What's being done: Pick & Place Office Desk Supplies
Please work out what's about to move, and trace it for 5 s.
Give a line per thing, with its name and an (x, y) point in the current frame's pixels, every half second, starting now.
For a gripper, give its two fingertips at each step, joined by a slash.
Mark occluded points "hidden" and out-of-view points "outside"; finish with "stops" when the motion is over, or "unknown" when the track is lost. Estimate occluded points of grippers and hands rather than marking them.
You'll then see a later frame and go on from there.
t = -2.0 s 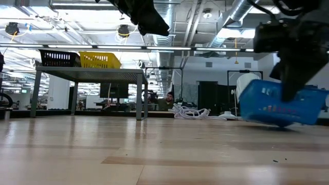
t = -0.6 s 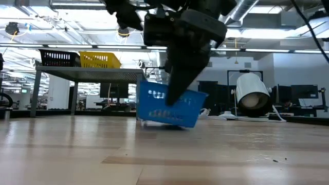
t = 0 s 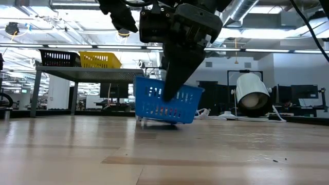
blue plastic basket: (168, 101) (167, 111) (167, 111) (167, 111) (167, 111) (166, 111) (165, 111) (164, 111) (163, 111) (163, 111) (161, 109)
robot's left gripper: (137, 31)/(134, 25) (136, 32)/(134, 25) (134, 26)/(130, 17) outside (161, 64)/(160, 57) (163, 93)/(162, 92) (165, 85)/(164, 83) (167, 87)/(167, 87) (163, 101)/(163, 102) (158, 114)/(157, 117) (157, 126)/(156, 127)
robot's right gripper: (166, 100)/(166, 101) (170, 99)/(168, 102) (163, 76)/(162, 83) (200, 0)/(199, 8) outside outside outside outside outside outside outside

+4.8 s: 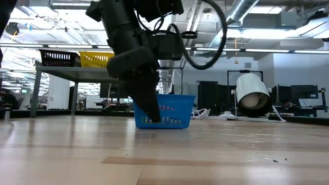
blue plastic basket: (163, 111) (157, 106) (150, 84) (142, 62) (136, 45) (132, 54) (131, 59) stops
robot's left gripper: (157, 118)/(157, 121) (154, 122)/(154, 122) (159, 79)/(159, 79) (146, 38)/(146, 38) (135, 49)/(135, 49) (133, 57)/(133, 57) (128, 69)/(128, 69) (130, 69)/(130, 69) (131, 62)/(132, 61) (132, 39)/(132, 37) outside

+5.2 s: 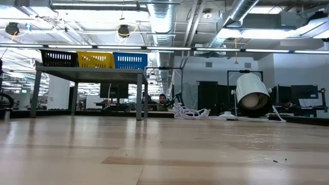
robot's left gripper: outside outside outside outside (93, 25)/(86, 19) (94, 31)/(88, 26) (98, 36)/(94, 32) (100, 39)/(97, 35) stops
robot's right gripper: outside outside (282, 2)/(271, 14) (248, 24)/(242, 32) (241, 42)/(237, 47) (251, 50)/(246, 54) (247, 65)/(245, 68) (246, 66)/(244, 69) (253, 61)/(249, 64) stops

